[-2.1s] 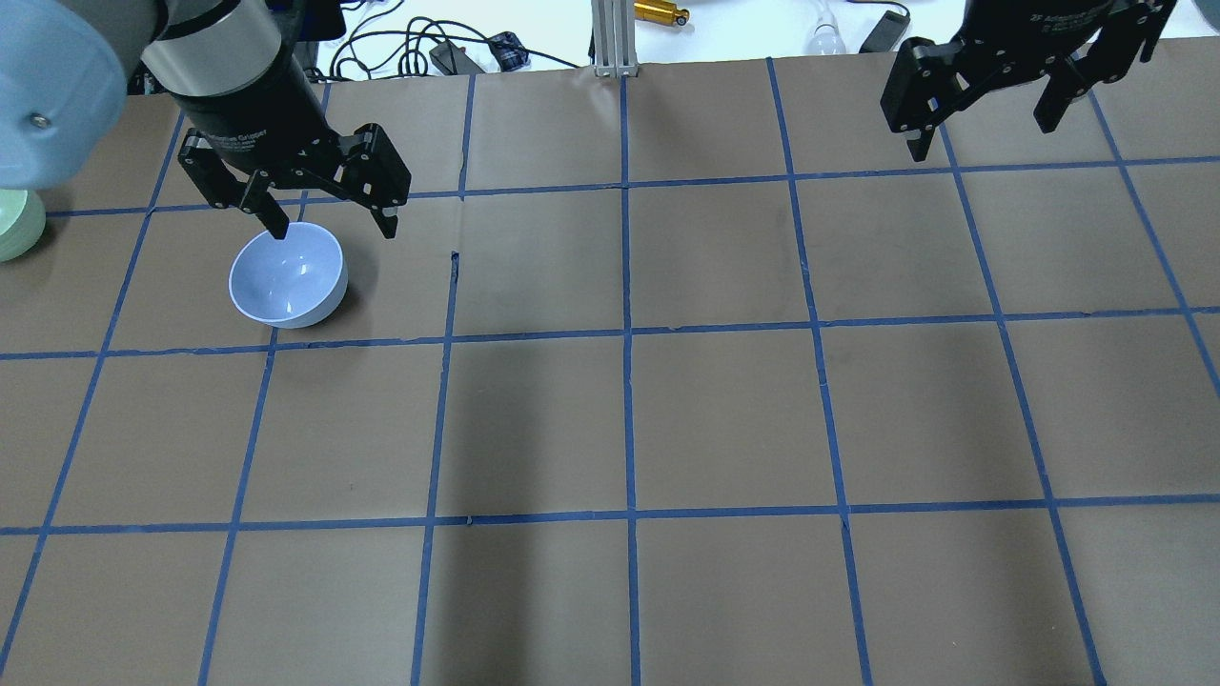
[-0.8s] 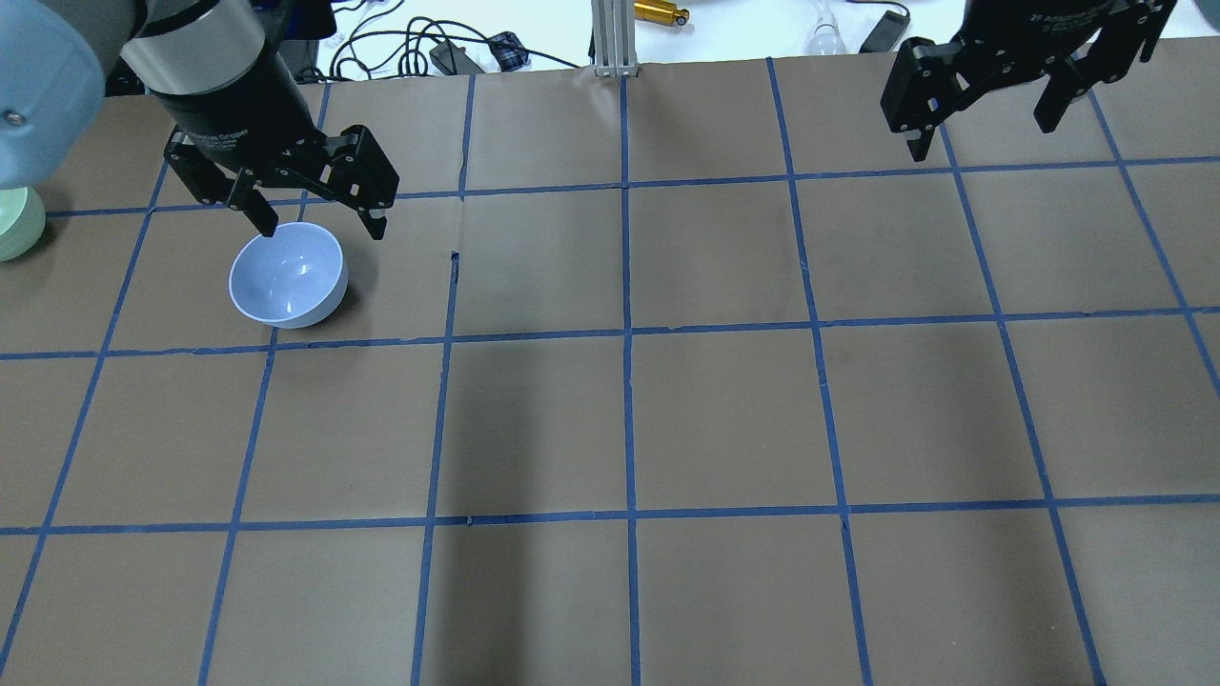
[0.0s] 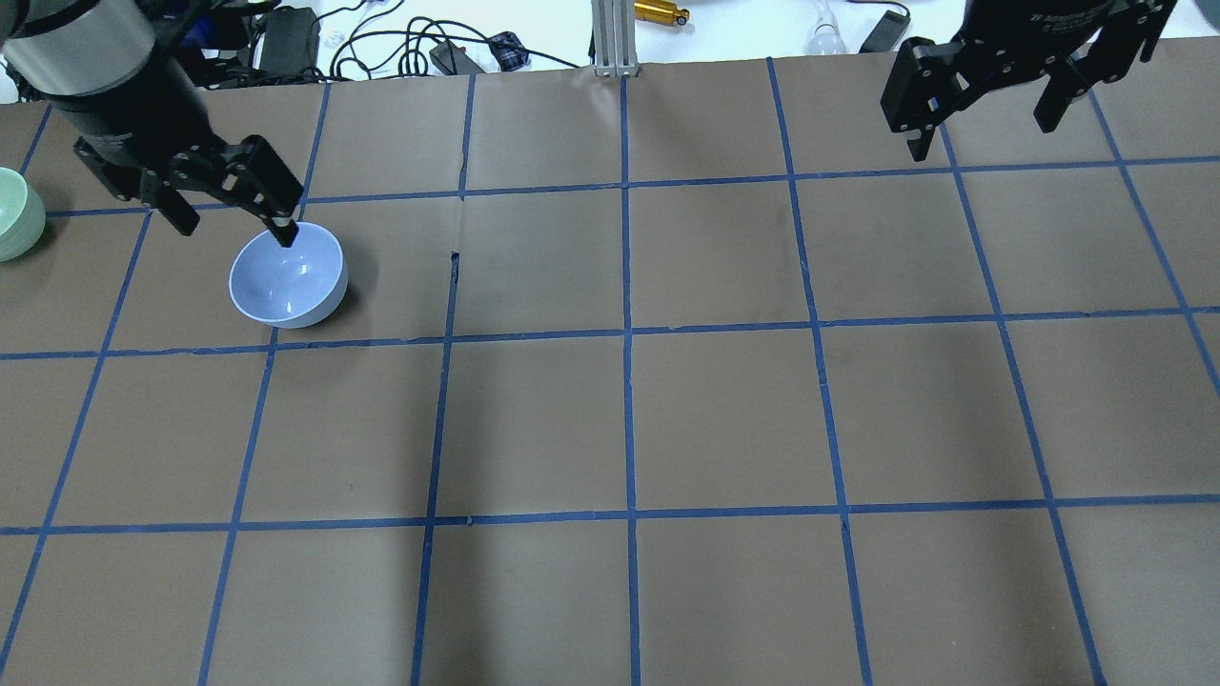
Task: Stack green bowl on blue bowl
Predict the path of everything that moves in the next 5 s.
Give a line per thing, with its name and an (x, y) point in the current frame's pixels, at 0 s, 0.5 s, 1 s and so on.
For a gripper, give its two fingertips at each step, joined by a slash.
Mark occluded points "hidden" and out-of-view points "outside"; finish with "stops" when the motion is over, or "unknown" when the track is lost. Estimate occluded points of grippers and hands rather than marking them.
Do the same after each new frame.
robot's left gripper: (198, 230)/(290, 239) (74, 240)/(148, 257) outside/(43, 273) outside outside outside outside outside outside outside outside

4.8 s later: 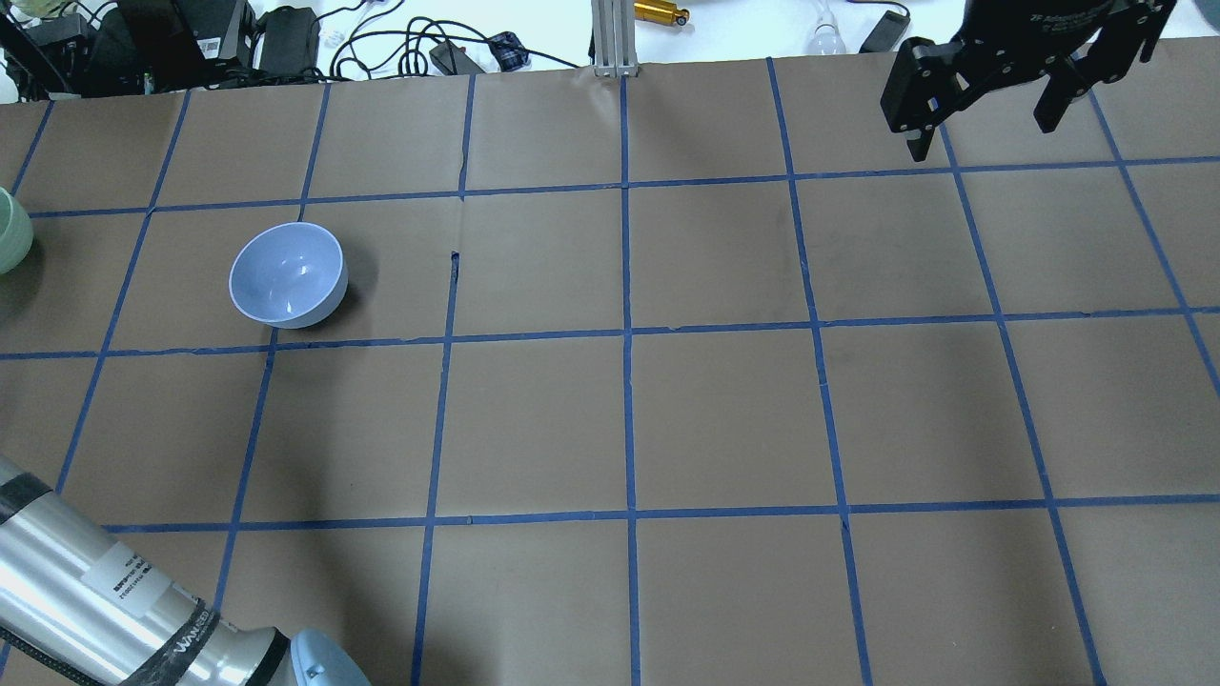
green bowl: (2, 231) (2, 231) (2, 231) (1, 227) (11, 208) (46, 166) (136, 144) (203, 198) (248, 225) (272, 252) (284, 272)
robot's left gripper: outside outside outside outside outside (17, 209)/(16, 212) (110, 193)/(108, 196) (179, 253)/(177, 256) (234, 289)/(233, 293) (250, 301)/(249, 305) (252, 285)/(247, 317)

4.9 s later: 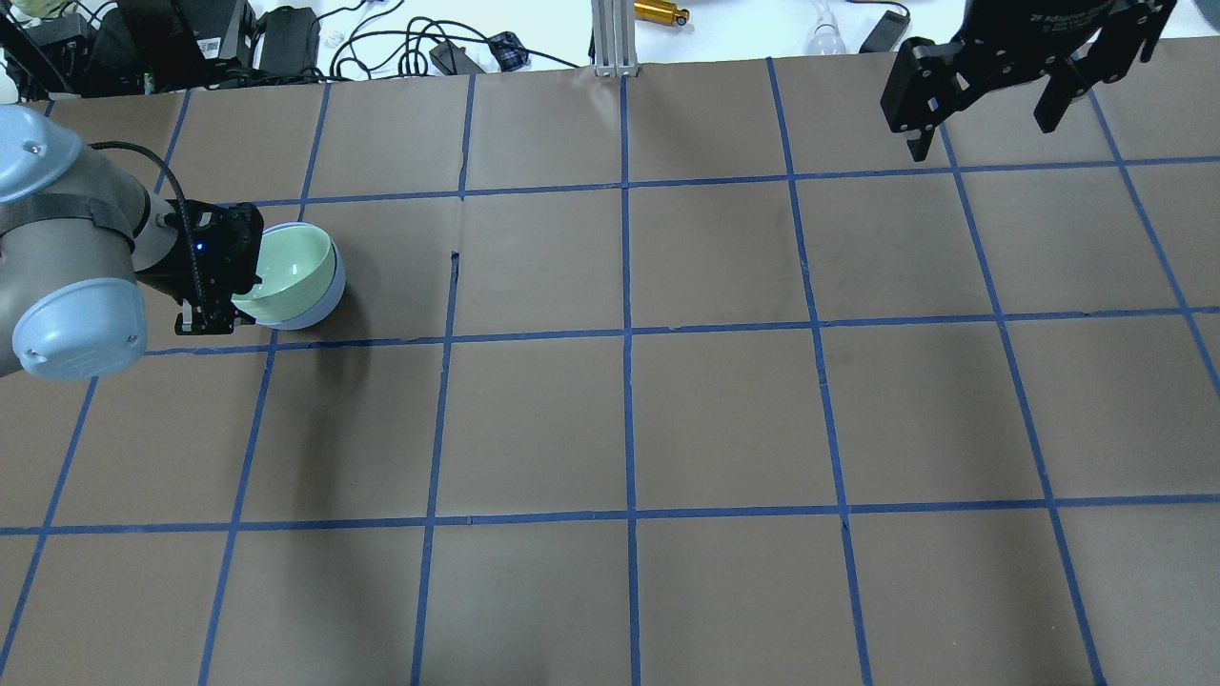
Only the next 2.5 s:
robot's left gripper: (252, 289)/(248, 315) (248, 242)/(249, 309) (263, 207)/(279, 275) (289, 198)/(332, 262) (278, 227)/(360, 256) (290, 259)/(391, 263)

